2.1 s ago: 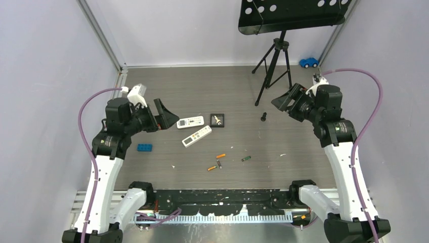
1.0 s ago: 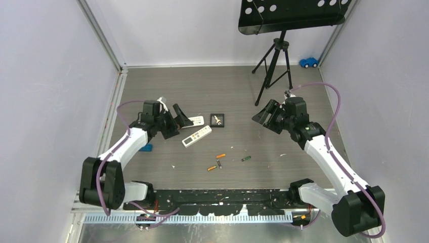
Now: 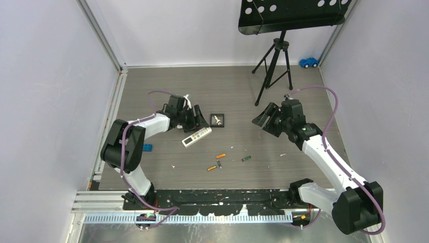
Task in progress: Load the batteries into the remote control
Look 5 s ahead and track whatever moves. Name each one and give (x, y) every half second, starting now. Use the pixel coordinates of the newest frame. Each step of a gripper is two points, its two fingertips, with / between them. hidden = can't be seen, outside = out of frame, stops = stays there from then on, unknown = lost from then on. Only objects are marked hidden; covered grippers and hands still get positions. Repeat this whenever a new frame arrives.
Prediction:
white remote control: (196, 136) (200, 144) (199, 146) (199, 146) (199, 147) (197, 139) (193, 121) (190, 119) (186, 119) (186, 122) (186, 126)
robot's left gripper: (199, 129)/(208, 125) (205, 138)/(212, 137) (190, 125)/(201, 122) (160, 130)/(173, 121) (161, 132)/(173, 123) (172, 133)/(184, 124) (183, 124)/(189, 118) (186, 116)/(188, 110) (187, 112)/(188, 108) (184, 117)/(186, 112) (184, 123)/(186, 117)
robot's right gripper: (253, 121)/(263, 128) (247, 124)/(258, 131) (214, 144)/(228, 140) (202, 150)/(211, 139) (203, 151)/(207, 145) (199, 147)/(204, 143) (193, 127)/(195, 129) (192, 125)/(192, 128) (187, 125)/(188, 129) (185, 135)/(197, 131) (185, 137)/(198, 131)

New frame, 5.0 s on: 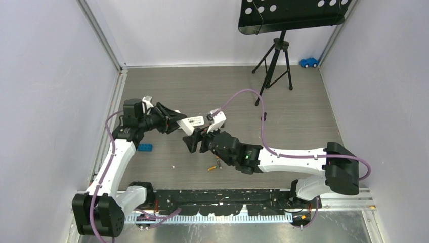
white remote control: (186, 126) (186, 128) (192, 121) (202, 111) (194, 107) (188, 104) (187, 103) (188, 104) (189, 102) (190, 104) (189, 108)
robot's left gripper: (184, 122)/(185, 116) (186, 126)/(186, 119) (187, 124)/(187, 117) (184, 118)/(187, 105) (183, 103)/(185, 96) (185, 100)/(185, 98) (186, 100)/(186, 99) (187, 100)/(187, 98) (187, 99)/(187, 97) (186, 100)/(187, 98) (185, 104)/(186, 102)
robot's right gripper: (184, 138)/(198, 132) (189, 128)/(194, 127) (188, 130)/(197, 128) (201, 114)/(204, 114) (200, 106)/(200, 108) (193, 107)/(193, 109) (192, 108)/(194, 113) (195, 108)/(196, 110) (203, 108)/(205, 113) (203, 111)/(205, 114) (202, 116)/(205, 120)

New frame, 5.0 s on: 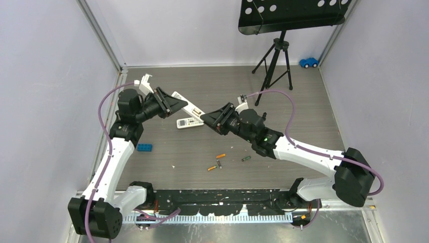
white remote control: (190, 107) (187, 111) (192, 121) (197, 122) (200, 124) (200, 125) (199, 125) (198, 117) (199, 117) (191, 121) (187, 123)
white battery cover: (202, 117) (202, 119) (231, 116) (236, 130) (236, 133) stops
robot's left gripper: (185, 104)/(186, 102) (182, 108)/(184, 107) (188, 118)/(190, 117) (195, 118)/(196, 118) (197, 119)/(198, 119) (201, 121)/(201, 121) (201, 121)/(201, 123) (203, 104)/(202, 104) (202, 105)/(203, 105) (185, 112)/(188, 111) (189, 112)/(192, 112)
robot's right gripper: (202, 116)/(204, 120) (202, 120)/(202, 120) (231, 117)/(231, 117) (238, 132)/(241, 133) (237, 124)/(247, 128) (205, 141)/(210, 137) (199, 143)/(200, 142) (196, 133)/(196, 132) (197, 125)/(201, 125) (224, 135)/(231, 136) (229, 144)/(237, 146)

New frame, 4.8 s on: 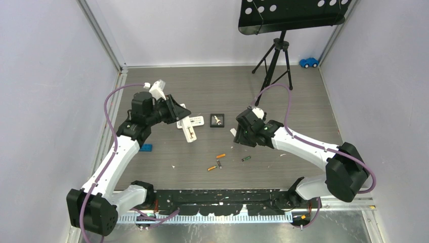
white remote control: (187, 123) (188, 124) (187, 124) (185, 125) (185, 126) (186, 125) (192, 119) (198, 110) stops
orange battery: (221, 156) (221, 156) (221, 156) (221, 156) hidden hidden hidden (203, 120) (202, 119) stops
robot's left gripper: (187, 112)/(190, 112) (189, 112)/(192, 112) (188, 113)/(191, 113) (185, 114)/(188, 114) (185, 115)/(187, 114) (185, 115)/(188, 115) (192, 108)/(194, 108) (200, 98)/(200, 97) stops
robot's right gripper: (235, 140)/(243, 142) (220, 148)/(228, 148) (219, 153)/(227, 147) (223, 158)/(230, 151) (216, 155)/(222, 148) (222, 145)/(222, 144) (225, 119)/(226, 119) (201, 112)/(202, 112) (199, 111)/(201, 110) (199, 114)/(201, 113) (198, 116)/(203, 113)

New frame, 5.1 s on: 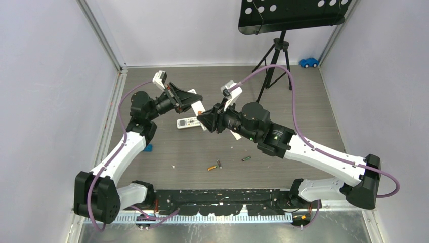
white remote control: (199, 109) (199, 109) (199, 109) (199, 109) (199, 108) (199, 108) (199, 104) stops
orange battery: (202, 116) (202, 119) hidden hidden (202, 117) (202, 116) (203, 112) (204, 107) hidden (203, 112) (203, 112)
robot's left gripper: (202, 98)/(202, 96) (202, 98)/(202, 96) (202, 98)/(202, 96) (202, 97)/(202, 95) (202, 97)/(202, 95) (202, 97)/(202, 95) (202, 95)/(202, 93) (200, 87)/(200, 85) stops
robot's right gripper: (198, 116)/(203, 112) (200, 113)/(204, 111) (198, 115)/(200, 114) (199, 114)/(202, 113) (199, 110)/(201, 108) (198, 111)/(202, 109) (203, 113)/(213, 110) (200, 113)/(207, 119) (197, 105)/(202, 114) (197, 101)/(201, 109) (198, 104)/(200, 108)

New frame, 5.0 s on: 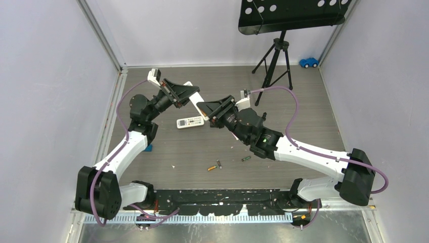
white remote control: (198, 101) (198, 102) (198, 103) (198, 106) (198, 113) (196, 123) (194, 127) (193, 128) (192, 129) (193, 128) (200, 127)
orange battery: (203, 112) (203, 112) (202, 112) (203, 115) (201, 123) (197, 134) (195, 137) (194, 138) (193, 139) (195, 138) (202, 136)
robot's left gripper: (199, 89)/(199, 87) (199, 91)/(198, 89) (199, 92)/(198, 90) (199, 93)/(199, 91) (200, 102)/(201, 100) (200, 110)/(201, 111) (198, 116)/(199, 116) (197, 118)/(199, 117) (194, 118)/(196, 117) (193, 118)/(195, 118) (203, 118)/(204, 116)
robot's right gripper: (198, 104)/(200, 109) (196, 103)/(200, 110) (202, 106)/(204, 110) (201, 110)/(203, 112) (210, 106)/(215, 111) (232, 128)/(243, 132) (226, 154)/(234, 154) (217, 163)/(223, 161) (220, 164)/(223, 163) (224, 160)/(226, 160) (216, 135)/(218, 135)

